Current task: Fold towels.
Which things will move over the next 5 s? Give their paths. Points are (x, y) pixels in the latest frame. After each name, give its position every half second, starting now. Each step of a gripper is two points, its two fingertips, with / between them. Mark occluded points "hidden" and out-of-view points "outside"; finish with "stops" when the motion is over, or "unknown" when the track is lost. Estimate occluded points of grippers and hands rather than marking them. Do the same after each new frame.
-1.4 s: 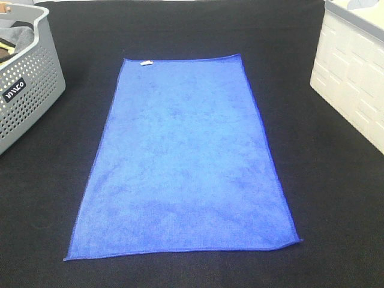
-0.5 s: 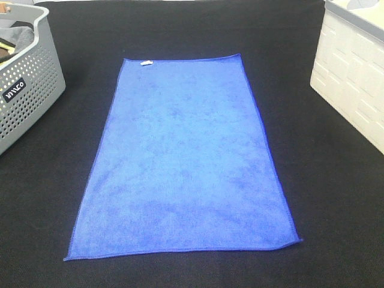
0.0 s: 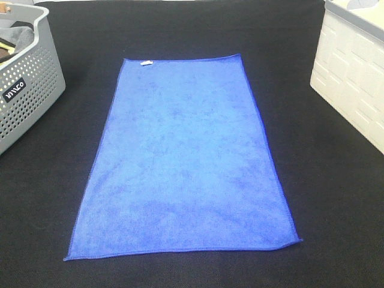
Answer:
left gripper: outside outside outside outside outside outside outside (21, 172)/(0, 201) (47, 184)/(17, 209) (81, 196)/(41, 217) (102, 199)/(64, 219)
right gripper: outside outside outside outside outside outside outside (358, 181)/(383, 204) (326, 190)/(363, 208) (289, 199)/(334, 212) (272, 200)/(310, 214)

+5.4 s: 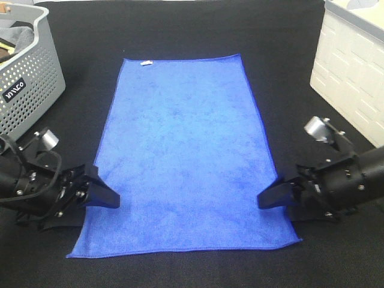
blue towel: (183, 163) (182, 166) (181, 169) (179, 180) (177, 176) (176, 160) (178, 139) (180, 117) (180, 105) (181, 110) (181, 110)
left gripper: (119, 201)/(83, 221) (106, 213)/(81, 226) (93, 225)/(79, 232) (75, 242)/(71, 244) (68, 228)/(64, 229) (71, 197)/(66, 199) (94, 138)/(89, 140) (117, 80)/(112, 81) (123, 59)/(118, 62) (134, 64)/(112, 71) (136, 80)/(110, 89)
right gripper: (259, 202)/(290, 215) (264, 213)/(287, 222) (270, 224)/(283, 230) (280, 242)/(284, 244) (280, 219)/(285, 221) (274, 178)/(279, 180) (263, 132)/(268, 133) (252, 86)/(256, 87) (244, 72)/(249, 73) (235, 74)/(259, 80) (235, 84)/(261, 93)

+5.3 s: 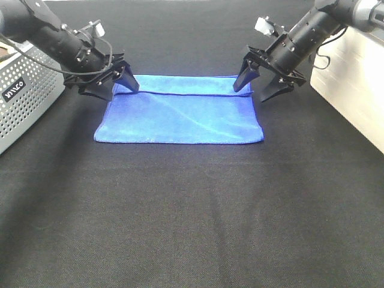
blue towel: (181, 110) (181, 110) (181, 110) (181, 110) (180, 119) (178, 149) (178, 160) (179, 149) (178, 145) (177, 141) (176, 140)
left gripper: (137, 89)/(110, 99) (115, 119)/(84, 130) (115, 123)/(86, 135) (116, 127)/(98, 133) (104, 142)/(97, 143) (84, 178)/(77, 178) (80, 180)/(73, 180) (91, 150)/(81, 153) (102, 138)/(81, 145) (112, 127)/(82, 138) (114, 130)/(74, 142)
right gripper: (235, 89)/(262, 100) (246, 100)/(274, 112) (247, 115)/(275, 124) (242, 125)/(258, 127) (251, 131)/(257, 131) (265, 166)/(272, 165) (271, 180)/(277, 179) (263, 156)/(273, 157) (252, 141)/(271, 146) (241, 126)/(268, 135) (245, 118)/(278, 126)

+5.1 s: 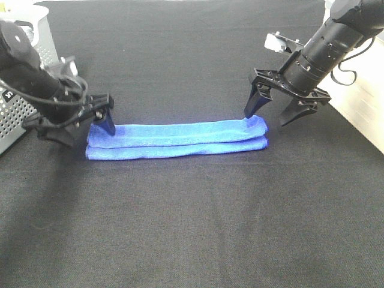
blue towel: (176, 140) (176, 140) (176, 140) (176, 140) (176, 140) (176, 140) (165, 136) (149, 130) (141, 127) (158, 131) (175, 134)
left gripper: (113, 132)/(72, 144) (107, 142)/(87, 146) (105, 140)/(88, 145) (104, 137)/(88, 143) (113, 132)/(77, 142) (115, 136)/(82, 145) (109, 122)/(84, 129) (96, 99)/(80, 104) (98, 80)/(86, 85) (144, 75)/(121, 83) (189, 70)/(155, 81)
right gripper: (247, 116)/(282, 124) (247, 116)/(282, 124) (247, 116)/(282, 124) (247, 116)/(282, 124) (247, 116)/(282, 124) (247, 115)/(282, 123) (247, 116)/(282, 124) (247, 117)/(282, 125) (246, 117)/(281, 126) (244, 112)/(279, 123) (242, 107)/(276, 120)

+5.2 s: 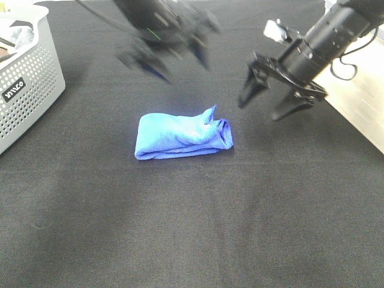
left gripper: (208, 68)/(169, 80) (159, 51)/(120, 60) (130, 40)/(91, 48) (130, 40)/(91, 48) (125, 45)/(84, 50) outside outside outside outside outside outside
right gripper: (241, 106)/(275, 119) (187, 97)/(217, 115) (165, 99)/(194, 119) (194, 117)/(221, 134) (224, 104)/(256, 118) (266, 58)/(304, 66) outside outside outside outside outside

